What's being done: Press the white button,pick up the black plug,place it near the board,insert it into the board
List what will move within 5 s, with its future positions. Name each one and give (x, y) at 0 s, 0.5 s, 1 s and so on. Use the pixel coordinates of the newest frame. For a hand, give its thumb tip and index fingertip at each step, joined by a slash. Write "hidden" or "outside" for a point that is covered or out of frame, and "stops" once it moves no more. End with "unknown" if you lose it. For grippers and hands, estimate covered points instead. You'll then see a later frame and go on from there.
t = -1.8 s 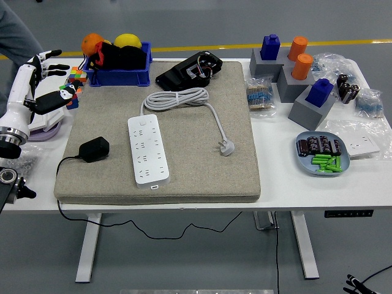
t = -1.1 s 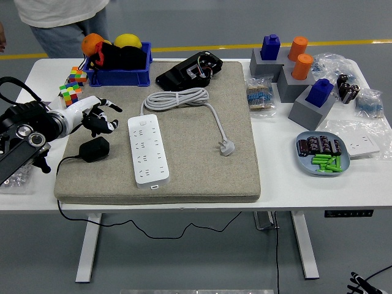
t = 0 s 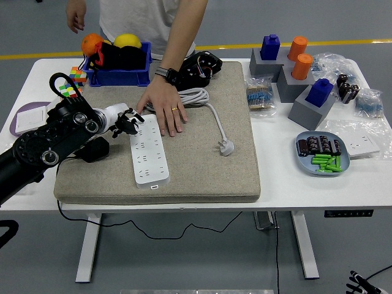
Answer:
black plug adapter: (94, 149) (94, 149) (94, 149) (94, 149) (94, 149) (94, 149) (95, 149) (97, 151) (103, 143) (126, 134) (133, 137)
left robot hand: (136, 129)/(143, 121) (137, 131)/(144, 124) (132, 107)/(141, 100) (123, 89)/(132, 82) (99, 132)/(105, 116) (94, 158)/(94, 137) (96, 160)/(94, 139) (97, 158)/(97, 140) (103, 149)/(103, 132) (125, 142)/(125, 121) (132, 145)/(135, 124)
human hand on the left: (81, 27)/(77, 32) (85, 30)/(84, 34) (88, 30)/(87, 34) (92, 30)/(90, 34) (93, 30)/(91, 34) (92, 30)/(90, 34) (92, 29)/(90, 34) (93, 29)/(90, 34) (93, 30)/(91, 34) (94, 31)/(91, 35) (90, 26)/(87, 32)

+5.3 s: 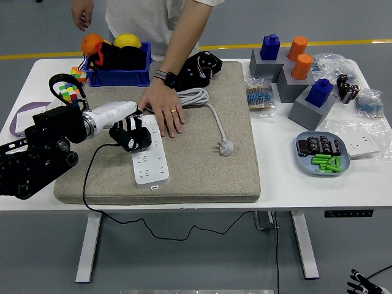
black plug adapter: (137, 139) (132, 140) (128, 142) (135, 145) (138, 140) (138, 140) stops
left robot hand: (137, 147)/(140, 127) (132, 147)/(135, 127) (127, 149)/(131, 129) (137, 152)/(140, 132) (140, 146)/(144, 126) (141, 148)/(145, 127) (145, 153)/(146, 130) (146, 151)/(146, 130) (145, 153)/(144, 129) (149, 152)/(151, 124) (155, 147)/(157, 109)
human hand on the left: (88, 23)/(84, 31) (91, 23)/(87, 31) (91, 24)/(88, 32) (94, 26)/(92, 32) (95, 28)/(92, 33) stops

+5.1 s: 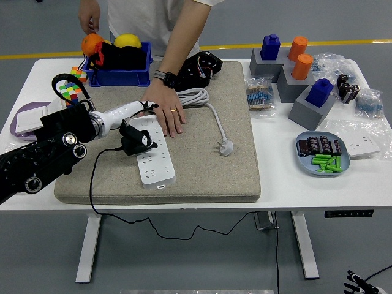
left robot hand: (156, 146)/(158, 106) (134, 98)/(113, 52) (65, 77)/(34, 41) (41, 78)/(6, 50) (41, 85)/(7, 59) (46, 93)/(15, 67) (48, 95)/(19, 68) (45, 99)/(17, 70) (41, 102)/(14, 73) (42, 104)/(17, 75) (46, 102)/(21, 72)
human hand on the right: (138, 115)/(165, 135) (138, 116)/(165, 135) (137, 115)/(167, 131) (148, 58)/(165, 63) outside outside outside outside outside outside outside

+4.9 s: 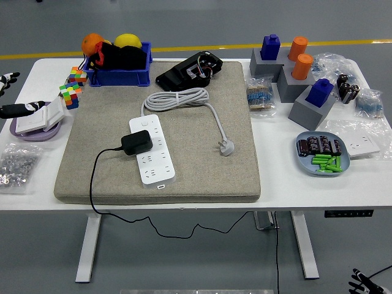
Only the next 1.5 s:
left robot hand: (45, 103)/(20, 74) (51, 96)/(27, 66) (57, 95)/(35, 64) (60, 92)/(39, 61)

